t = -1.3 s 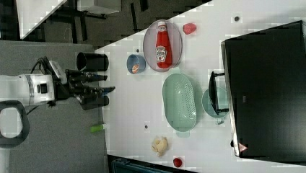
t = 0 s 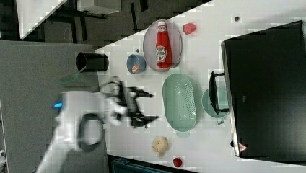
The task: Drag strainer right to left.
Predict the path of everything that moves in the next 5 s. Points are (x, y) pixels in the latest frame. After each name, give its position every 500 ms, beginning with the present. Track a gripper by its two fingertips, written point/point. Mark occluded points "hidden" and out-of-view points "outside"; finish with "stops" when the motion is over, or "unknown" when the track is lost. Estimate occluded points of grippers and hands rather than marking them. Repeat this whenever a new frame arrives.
green oval strainer: (179, 102) (179, 102) (177, 102) (173, 102) (168, 102) (154, 103) (145, 103) (138, 104) (131, 103) (125, 105) (125, 105)
black robot gripper: (154, 96)/(160, 117) (169, 95)/(173, 115) (173, 96)/(176, 115) (169, 97)/(172, 115) (165, 98)/(167, 116) (154, 99)/(157, 115) (146, 99)/(148, 115) (139, 99)/(140, 115) (131, 99)/(131, 113) (125, 99)/(125, 114) (105, 91)/(111, 108)

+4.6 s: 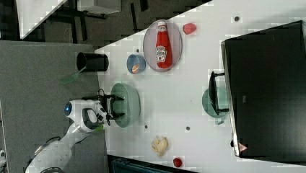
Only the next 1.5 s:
black robot gripper: (124, 99)/(125, 114) (103, 90)/(110, 107) (82, 80)/(95, 100) (70, 75)/(86, 97)

